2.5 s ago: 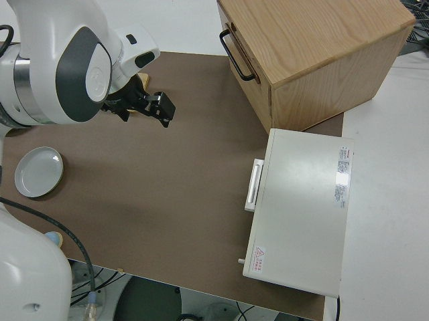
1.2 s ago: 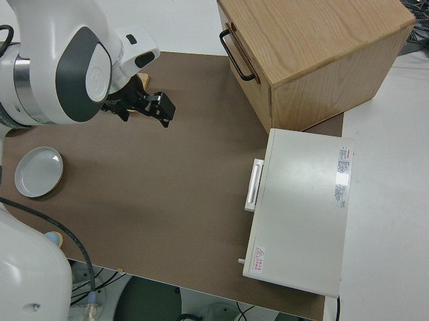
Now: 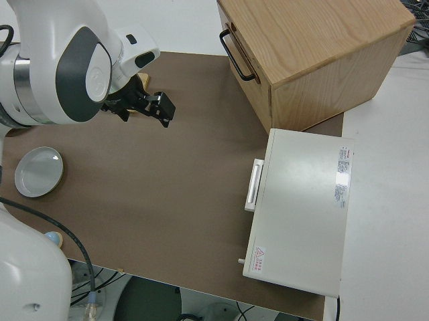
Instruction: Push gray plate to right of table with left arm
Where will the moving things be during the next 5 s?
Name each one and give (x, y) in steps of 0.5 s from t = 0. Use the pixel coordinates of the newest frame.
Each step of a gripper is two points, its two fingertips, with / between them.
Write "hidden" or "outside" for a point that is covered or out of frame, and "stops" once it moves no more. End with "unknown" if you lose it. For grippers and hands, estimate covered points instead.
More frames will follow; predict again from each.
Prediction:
gray plate: (39, 172) (39, 172) (39, 172) (39, 172) (41, 172) (43, 172) (42, 173) (42, 173) (51, 177) (61, 181) (71, 185)
left gripper: outside outside outside (26, 177)/(14, 179) (24, 177)/(17, 179) (23, 176)/(19, 179) (22, 176)/(19, 178) (21, 176)/(19, 178) (30, 180)/(28, 183) (40, 185)/(37, 188) (50, 190)/(47, 192)

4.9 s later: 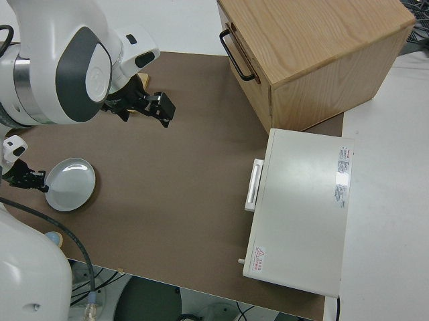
gray plate: (70, 185) (81, 187) (92, 190) (103, 192) (113, 190) (124, 188) (136, 187) (143, 186) stops
left gripper: (48, 189)/(46, 192) (59, 193)/(57, 196) (70, 197)/(68, 200) (81, 199)/(78, 202) (91, 197)/(88, 200) (101, 195)/(98, 197) (113, 193)/(110, 196) (115, 190)/(109, 193) (107, 184)/(94, 190) (98, 178)/(79, 186) outside

